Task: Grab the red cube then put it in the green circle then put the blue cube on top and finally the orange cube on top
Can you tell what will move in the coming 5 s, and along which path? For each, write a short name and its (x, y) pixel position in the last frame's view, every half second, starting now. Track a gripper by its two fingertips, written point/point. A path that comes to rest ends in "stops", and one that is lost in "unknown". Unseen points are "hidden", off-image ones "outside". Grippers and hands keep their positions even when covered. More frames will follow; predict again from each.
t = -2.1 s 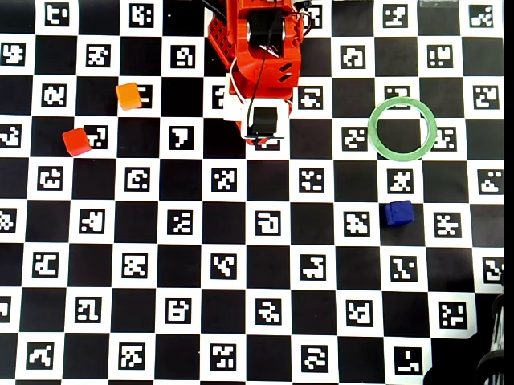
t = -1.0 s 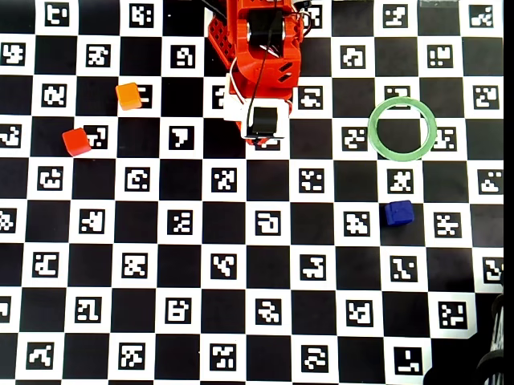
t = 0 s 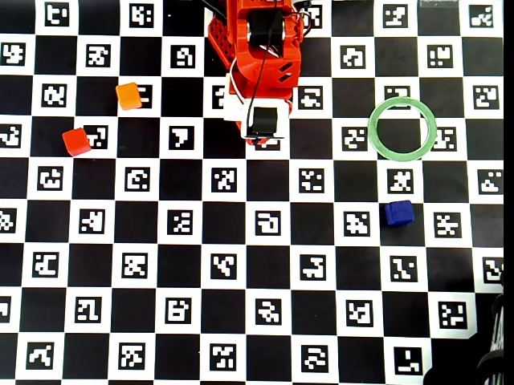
red robot gripper: (259, 142)/(254, 144) (259, 142)/(254, 144) (263, 132)/(258, 135) (268, 122)/(262, 126) (217, 142)/(214, 127) (165, 162)/(165, 129) (114, 177)/(118, 129) (73, 170)/(78, 125) (73, 168)/(75, 124) (76, 171)/(74, 126) (78, 172)/(75, 127)

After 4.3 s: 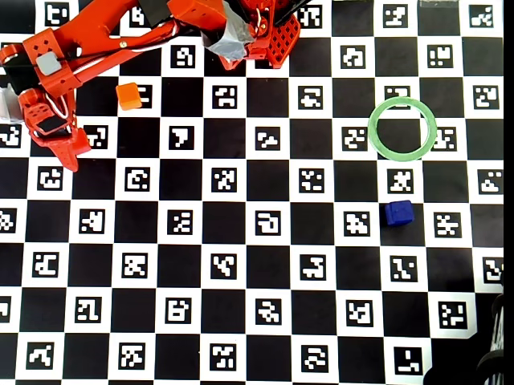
red cube: (76, 142) (76, 142) (76, 142) (76, 142) (76, 140) (76, 136) (82, 131) (102, 141) hidden hidden hidden
red robot gripper: (76, 171)/(74, 126) (78, 171)/(75, 127) (79, 172)/(75, 127) (83, 172)/(76, 128) (81, 163)/(75, 127) (80, 150)/(74, 126) (84, 146)/(80, 121) (103, 158)/(101, 131) (142, 170)/(144, 142) (215, 178)/(218, 150) (293, 173)/(296, 145)

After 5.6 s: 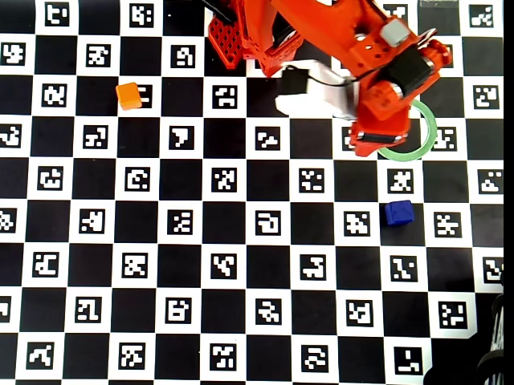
red cube: (364, 133) (410, 124) (424, 122) (409, 131) (407, 125) (403, 120) (403, 120) (403, 120) (403, 120) (403, 120) hidden
red robot gripper: (361, 151)/(366, 123) (409, 142)/(410, 114) (425, 140)/(422, 112) (408, 148)/(409, 121) (408, 142)/(406, 115) (406, 138)/(402, 110) (404, 145)/(402, 109) (397, 157)/(403, 108) (400, 158)/(405, 108) (411, 156)/(411, 104) (425, 169)/(421, 116)

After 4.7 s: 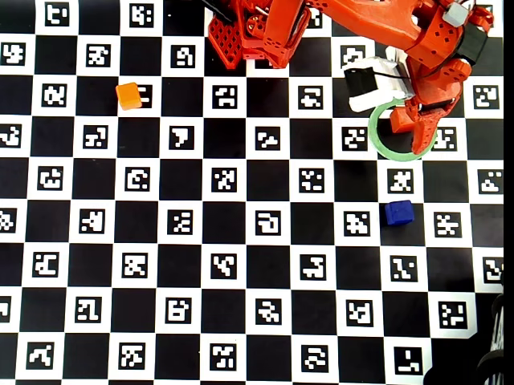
red robot gripper: (417, 154)/(414, 102) (430, 179)/(427, 126) (435, 206)/(434, 152) (415, 234)/(419, 185) (412, 247)/(413, 199) (418, 252)/(415, 202) (414, 251)/(408, 202) (410, 252)/(400, 201) (410, 248)/(397, 201) (409, 239)/(396, 199) (402, 224)/(394, 197)

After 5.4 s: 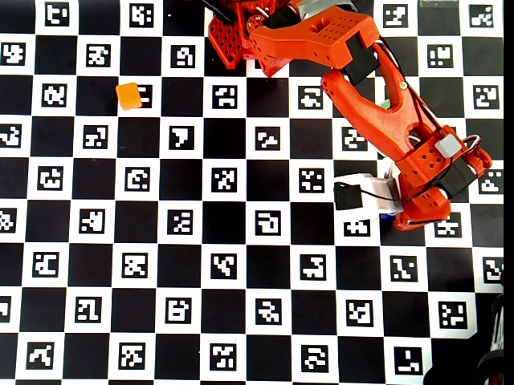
blue cube: (393, 207) (388, 188) (382, 170) (393, 135) (403, 114) (409, 101) (411, 103) (412, 105) (412, 106) (411, 107) (416, 109)
red robot gripper: (399, 224)/(390, 197) (393, 205)/(387, 178) (386, 187)/(384, 160) (397, 152)/(393, 124) (408, 130)/(401, 103) (416, 117)/(408, 91) (417, 119)/(409, 92) (418, 120)/(410, 94) (419, 121)/(410, 96) (418, 122)/(408, 96) (423, 124)/(413, 99)

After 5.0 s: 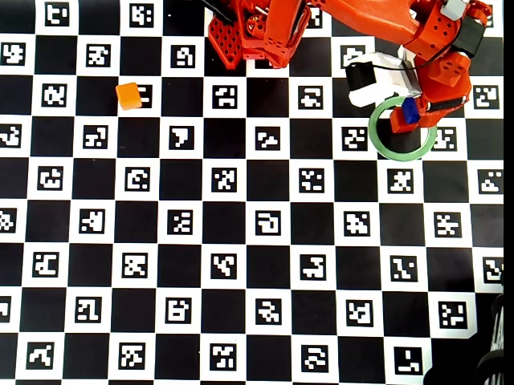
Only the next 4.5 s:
red robot gripper: (423, 124)/(413, 99) (421, 127)/(409, 102) (421, 136)/(408, 102) (422, 148)/(408, 101) (419, 153)/(408, 100) (412, 154)/(409, 99) (371, 179)/(373, 122) (278, 240)/(280, 181) (149, 195)/(152, 145) (101, 152)/(101, 102)

